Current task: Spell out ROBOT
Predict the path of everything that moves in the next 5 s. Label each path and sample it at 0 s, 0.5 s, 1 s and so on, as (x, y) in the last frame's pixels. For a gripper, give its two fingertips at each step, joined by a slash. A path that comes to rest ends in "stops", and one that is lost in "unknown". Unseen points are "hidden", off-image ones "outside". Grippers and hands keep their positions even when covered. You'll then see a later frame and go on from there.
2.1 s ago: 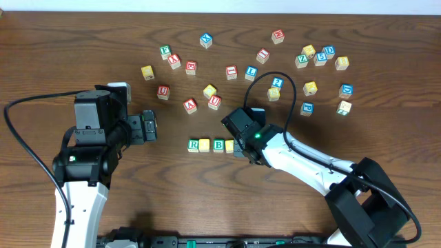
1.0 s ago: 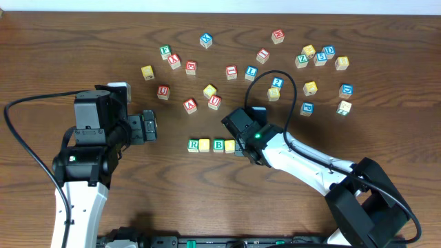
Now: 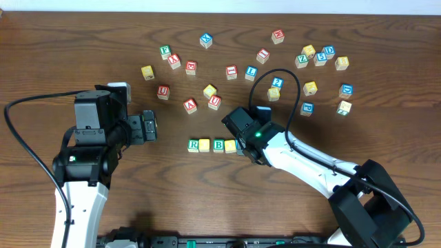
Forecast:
robot's left gripper: (114, 117)/(152, 116) (114, 117)/(152, 116) (113, 114)/(152, 114) (157, 133)/(158, 133) (184, 147)/(185, 148) (178, 144)/(179, 144) (170, 137)/(171, 137) (171, 146)/(173, 147) (175, 142)/(176, 142) (191, 147)/(192, 147) (192, 145)/(193, 146)
robot's right gripper: (256, 143)/(256, 143) (278, 125)/(278, 125) (301, 131)/(346, 123) (302, 129)/(347, 122) (345, 116)/(384, 125) (327, 120)/(360, 122) (329, 120)/(363, 123) stops

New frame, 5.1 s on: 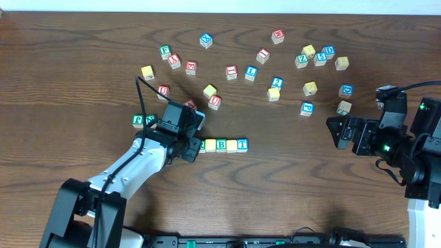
robot's left gripper: (192, 145)/(193, 145) (191, 145)/(192, 145) (182, 132)/(183, 132) (186, 118)/(187, 119) (201, 124)/(202, 125) (206, 130)/(207, 131) (208, 134)/(209, 134) stops

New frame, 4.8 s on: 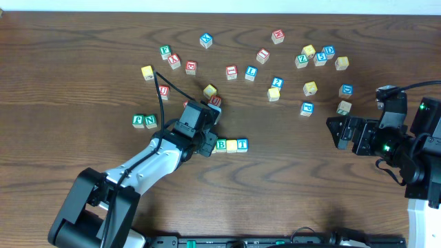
robot's left gripper: (208, 135)/(209, 136) (209, 133)/(210, 134) (221, 130)/(221, 130) (220, 131)/(220, 131) (218, 133)/(219, 134) (217, 135)/(218, 136) (217, 134)/(218, 135) (217, 134)/(218, 135) (217, 135)/(218, 136) (218, 134)/(218, 135) (208, 126)/(209, 126)

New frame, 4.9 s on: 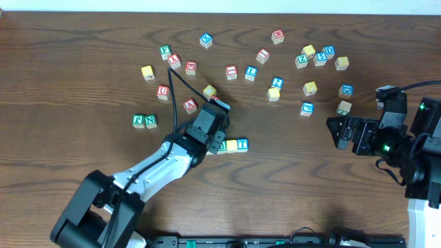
robot's left gripper: (211, 127)/(211, 128) (197, 125)/(198, 126) (190, 125)/(191, 125) (194, 130)/(195, 130) (193, 136)/(194, 136) (195, 137)/(196, 137) (195, 136)/(196, 136) (198, 135)/(199, 136) (198, 136)/(199, 137) (200, 137)/(201, 138) (190, 130)/(191, 131)

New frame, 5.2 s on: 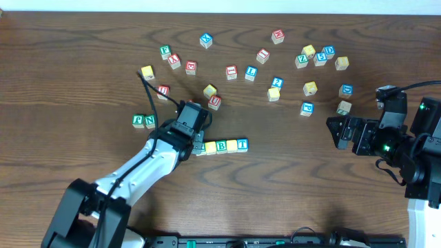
robot's left gripper: (185, 135)/(186, 136) (187, 145)/(188, 145) (191, 147)/(192, 147) (193, 145)/(194, 145) (195, 146)/(196, 146) (195, 146)/(196, 146) (193, 145)/(194, 145) (187, 144)/(188, 145) (183, 143)/(185, 143) stops

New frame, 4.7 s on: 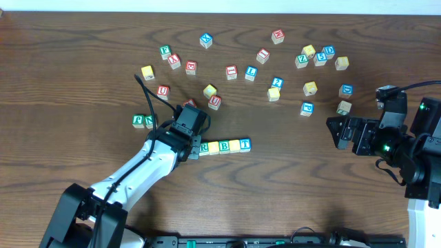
robot's left gripper: (182, 143)/(183, 143) (181, 144)/(183, 144) (182, 143)/(183, 143) (172, 131)/(180, 132) (151, 128)/(186, 132) (152, 131)/(187, 135) (150, 131)/(185, 135) (129, 131)/(162, 131) (102, 133)/(139, 130) (110, 143)/(144, 139) (110, 143)/(144, 139)

